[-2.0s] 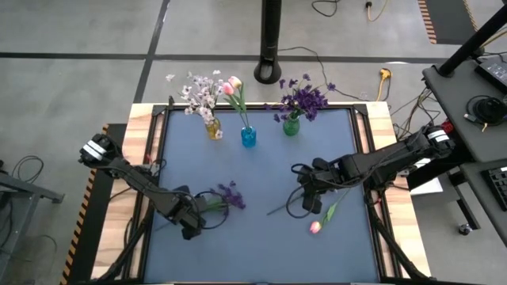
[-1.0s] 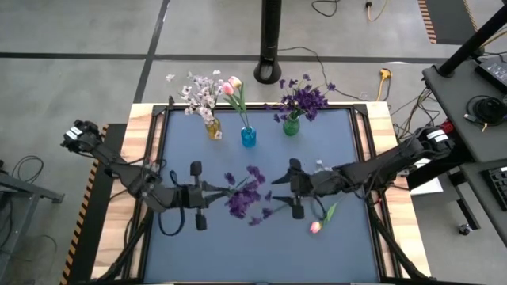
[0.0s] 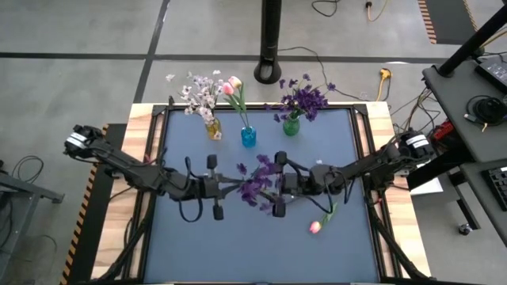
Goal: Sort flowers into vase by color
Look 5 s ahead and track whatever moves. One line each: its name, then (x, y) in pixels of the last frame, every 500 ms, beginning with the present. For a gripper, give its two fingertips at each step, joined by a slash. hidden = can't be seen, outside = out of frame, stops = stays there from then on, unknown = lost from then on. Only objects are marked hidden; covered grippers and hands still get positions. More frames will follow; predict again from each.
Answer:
purple flower sprig: (257, 184) (260, 180) (265, 184) (278, 158) (291, 132) (301, 111) (300, 107) (298, 105) stops
robot's left gripper: (245, 183)/(245, 183) (249, 180)/(249, 180) (249, 180)/(249, 182) (231, 167)/(234, 179) (214, 162)/(218, 174) stops
robot's right gripper: (251, 189)/(252, 175) (244, 187)/(245, 176) (244, 181)/(244, 181) (255, 165)/(255, 164) (288, 125)/(289, 125) (291, 113)/(291, 113) (292, 106)/(292, 106) (289, 103)/(289, 103) stops

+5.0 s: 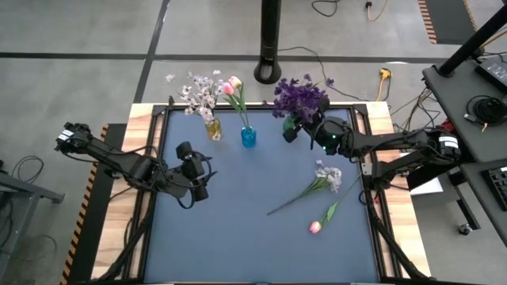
robot's right gripper: (289, 103)/(289, 103) (290, 103)/(290, 102) (291, 103)/(292, 103) (292, 104)/(292, 104) (293, 107)/(293, 106) (291, 109)/(294, 106) (291, 111)/(299, 104) (294, 108)/(296, 107) stops

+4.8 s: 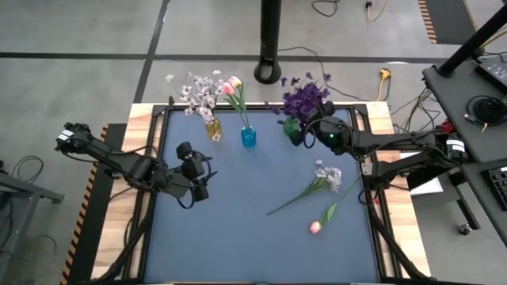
white blossom sprig: (312, 186) (312, 186) (312, 186) (312, 186) (312, 186) (312, 186) (312, 186) (312, 187) (313, 188) (305, 186) (287, 181)
robot's left gripper: (213, 159)/(217, 171) (213, 159)/(218, 171) (213, 159)/(217, 171) (215, 160)/(219, 172) (237, 174)/(240, 187) (261, 190)/(264, 202) (285, 201)/(286, 213) (287, 196)/(289, 206) (286, 200)/(286, 200) (275, 187)/(275, 187) (247, 193)/(247, 193)
robot's right gripper: (296, 109)/(296, 109) (296, 112)/(297, 111) (293, 114)/(299, 108) (296, 122)/(304, 113) (309, 136)/(316, 127) (316, 159)/(323, 148) (313, 175)/(318, 164) (311, 175)/(317, 164) (311, 174)/(317, 163) (312, 172)/(317, 160) (317, 166)/(323, 154)

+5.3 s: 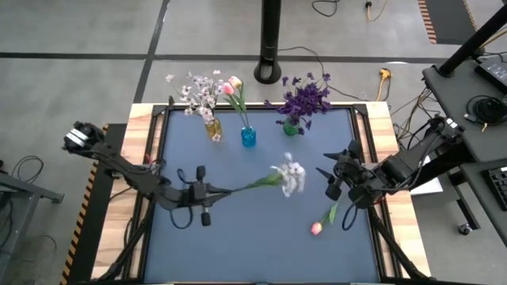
white blossom sprig: (273, 179) (270, 177) (271, 179) (273, 181) (275, 183) (278, 184) (287, 170) (253, 165) (237, 139) (234, 123) (234, 120)
robot's left gripper: (231, 192)/(231, 192) (226, 190)/(226, 190) (235, 193)/(235, 193) (237, 191)/(237, 191) (236, 183)/(236, 185) (230, 175)/(237, 189) (228, 186)/(233, 203) (217, 181)/(221, 194) (192, 156)/(198, 165) (192, 154)/(198, 162) (191, 152)/(197, 159)
robot's right gripper: (317, 167)/(323, 155) (288, 187)/(292, 174) (256, 191)/(259, 177) (248, 189)/(250, 180) (248, 185)/(248, 185) (253, 183)/(253, 182) (264, 173)/(264, 172) (240, 168)/(240, 167) (227, 138)/(227, 137) (222, 124)/(222, 123) (219, 120)/(219, 119)

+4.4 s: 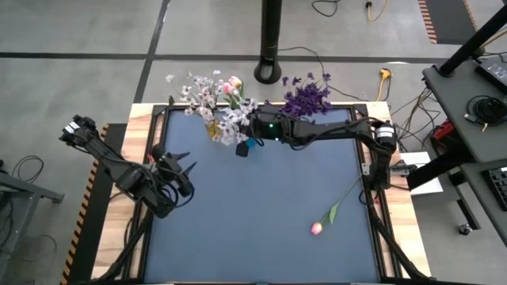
white blossom sprig: (234, 123) (234, 121) (233, 118) (226, 114) (216, 109) (210, 104) stops
robot's right gripper: (222, 125)/(222, 125) (219, 121)/(220, 120) (219, 119)/(220, 118) (217, 118)/(218, 118) (210, 119)/(210, 119) (207, 116)/(207, 115) (207, 111)/(207, 110) (206, 112)/(206, 111) (207, 112)/(207, 111) (210, 111)/(210, 110) (211, 113)/(211, 112)

